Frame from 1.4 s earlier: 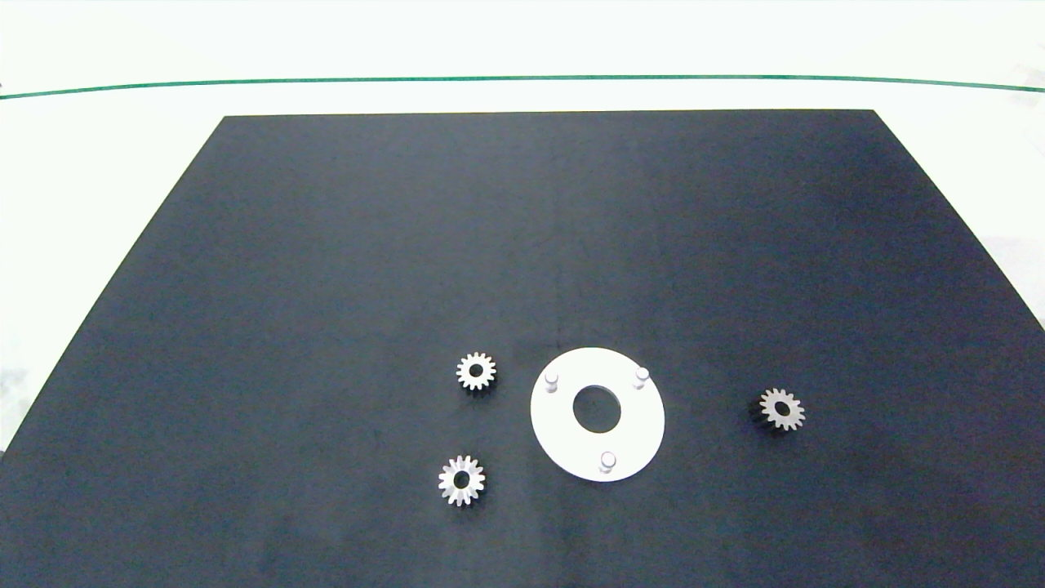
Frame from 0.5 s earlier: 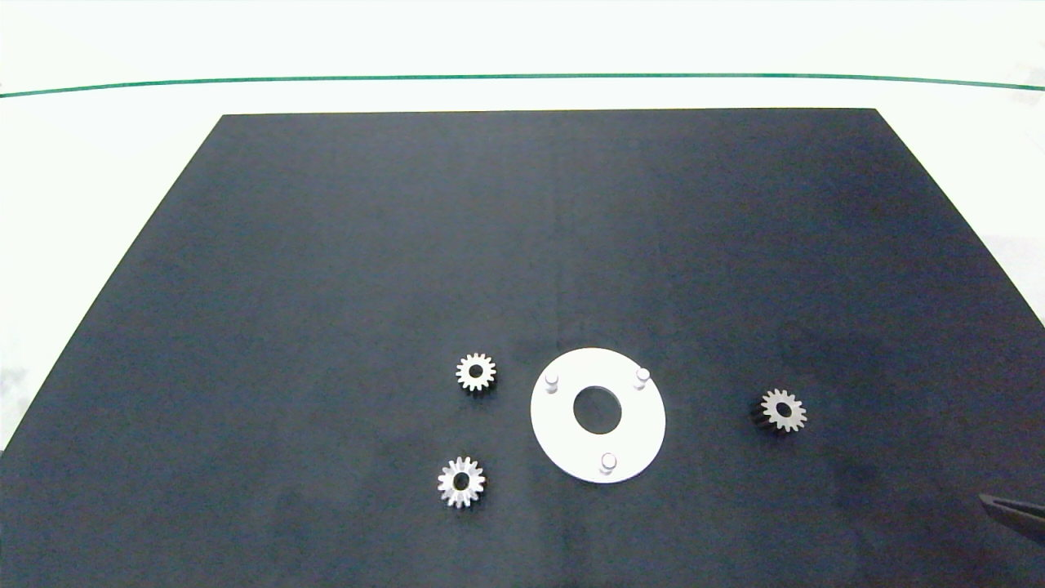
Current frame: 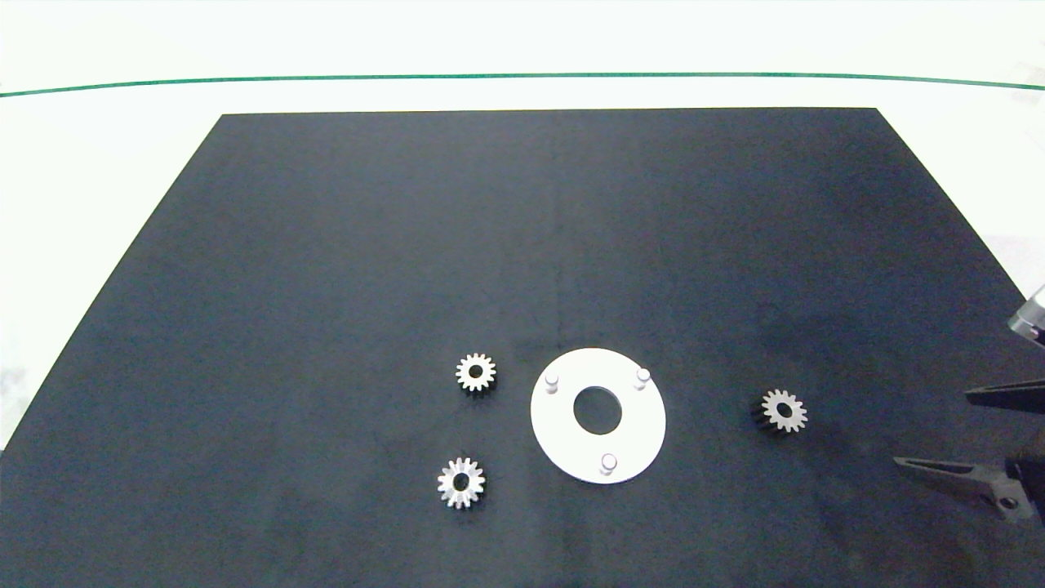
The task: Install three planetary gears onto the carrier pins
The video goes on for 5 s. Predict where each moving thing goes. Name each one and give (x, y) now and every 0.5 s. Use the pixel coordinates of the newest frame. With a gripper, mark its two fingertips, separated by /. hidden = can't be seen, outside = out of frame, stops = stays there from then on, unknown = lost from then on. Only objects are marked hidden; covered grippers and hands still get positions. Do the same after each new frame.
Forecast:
small silver gear: (784, 410) (784, 410) (784, 410) (784, 410) (784, 410) (784, 410) (784, 410) (782, 410) (782, 410) (791, 396) (776, 374)
right gripper: (895, 461)/(967, 395) (845, 455)/(911, 391) (795, 450)/(855, 387) (757, 450)/(814, 387) (743, 437)/(793, 383) (744, 432)/(786, 385) (747, 428)/(781, 388) (749, 425)/(774, 393) (751, 423)/(774, 395) (761, 409)/(782, 381) (748, 388)/(769, 359)

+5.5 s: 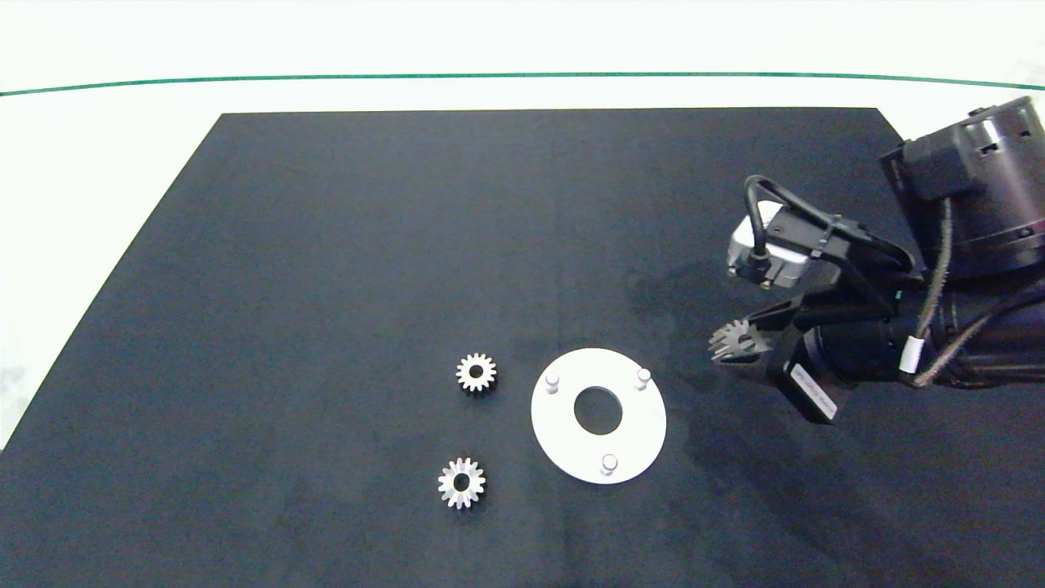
small silver gear: (738, 345) (673, 364) (657, 371) (648, 367) (646, 371) stops
right gripper: (712, 361)/(731, 330) (652, 383)/(670, 350) (637, 389)/(655, 357) (630, 384)/(648, 352) (628, 387)/(646, 356) (626, 384)/(643, 353) (621, 397)/(650, 350) (708, 351)/(771, 264) outside outside outside
left gripper: outside outside outside outside outside outside outside outside (83, 477)/(57, 586) (177, 476)/(163, 586) (295, 471)/(302, 583)

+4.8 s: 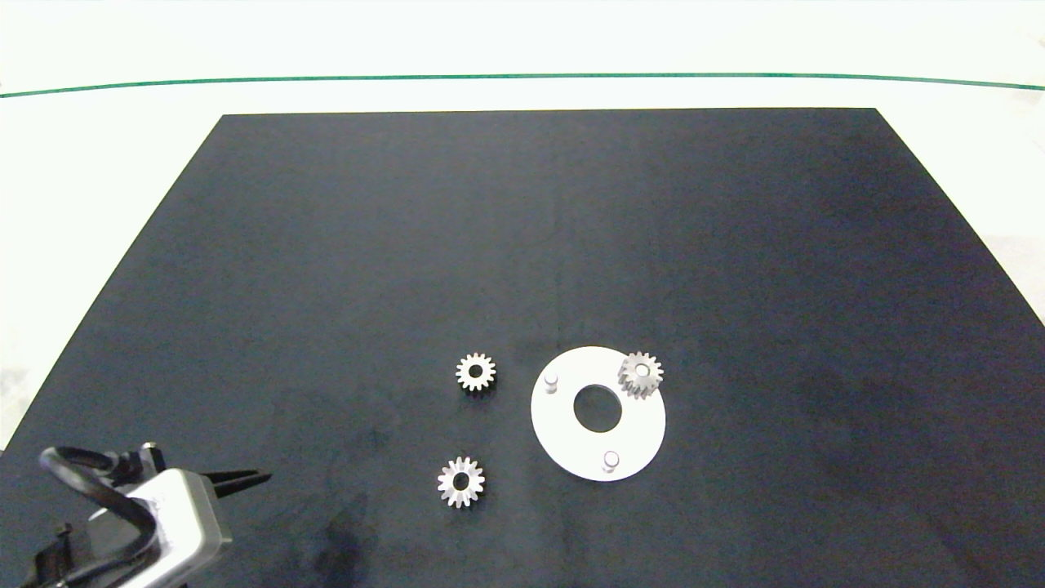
left gripper: (271, 475)/(269, 586) (332, 465)/(350, 575) (392, 455)/(432, 562) (443, 447)/(499, 551) (452, 445)/(511, 548) (453, 450)/(507, 541) (458, 457)/(504, 530) (465, 465)/(504, 519) (471, 469)/(506, 512) (468, 466)/(505, 516) (457, 459)/(501, 529)

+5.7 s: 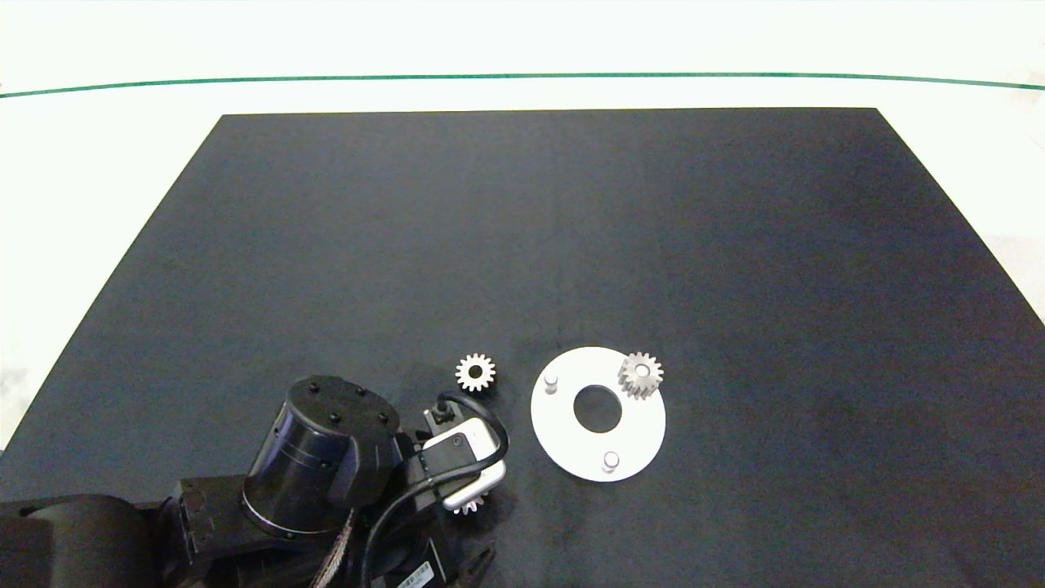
left gripper: (441, 449)/(495, 549) (445, 455)/(493, 539) (450, 461)/(491, 528) (457, 466)/(489, 517) (461, 470)/(488, 513) (462, 474)/(488, 515) (476, 470)/(504, 510) (516, 469)/(543, 509) (570, 456)/(596, 497) (598, 454)/(623, 495) (617, 455)/(639, 496)

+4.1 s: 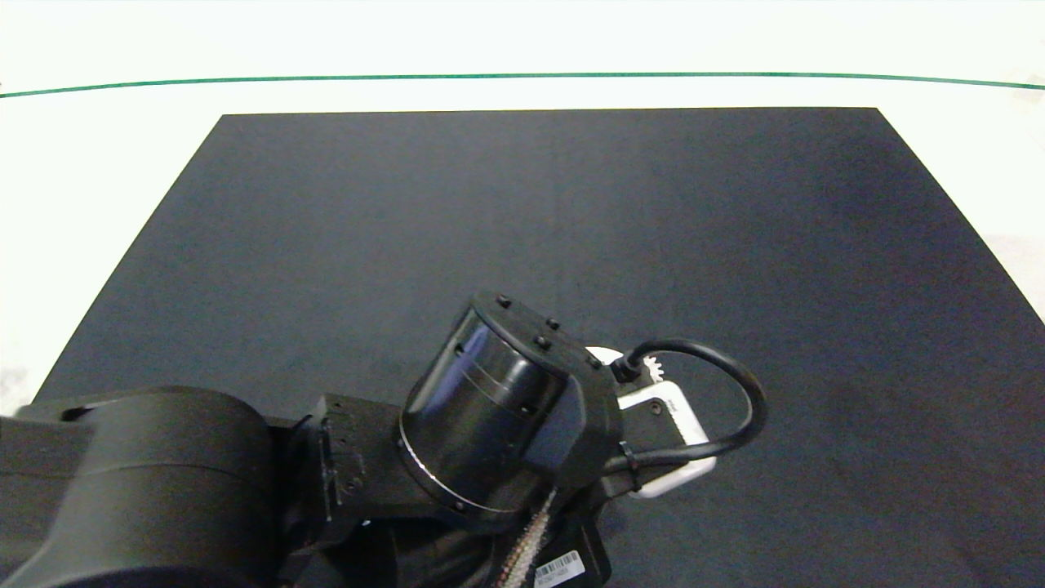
left gripper: (585, 452)/(611, 493) (603, 454)/(627, 495) (622, 456)/(643, 497) (637, 457)/(656, 498) (631, 455)/(651, 496) (618, 449)/(638, 490) stops

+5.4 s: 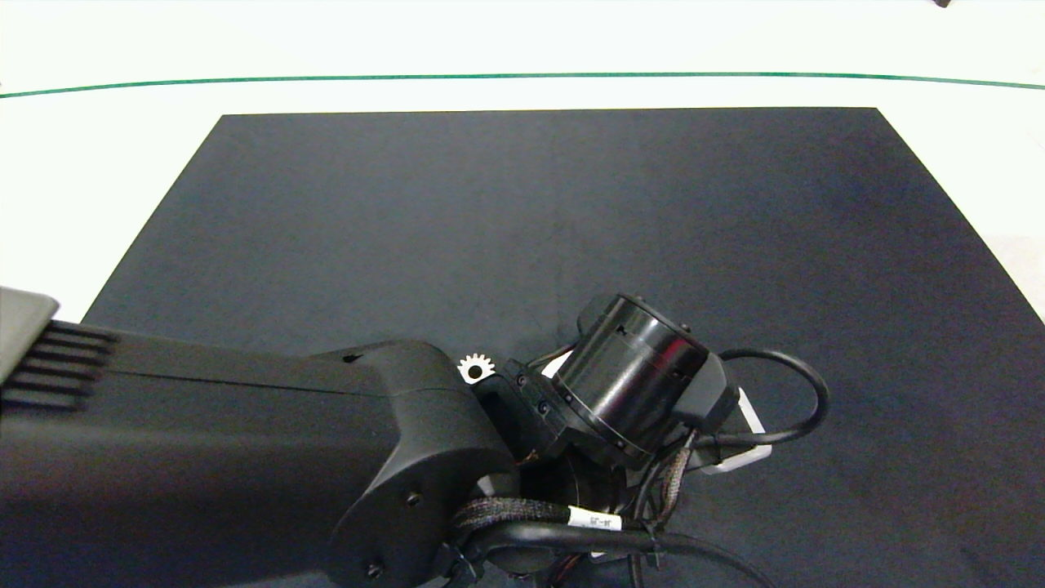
left gripper: (612, 443)/(632, 483) (609, 440)/(629, 481) (607, 444)/(627, 485) (609, 445)/(630, 488) (601, 438)/(628, 491) (551, 399)/(589, 464) (501, 361)/(550, 436) (466, 336)/(521, 419) (464, 340)/(512, 422) (464, 344)/(506, 418) (465, 347)/(501, 411)

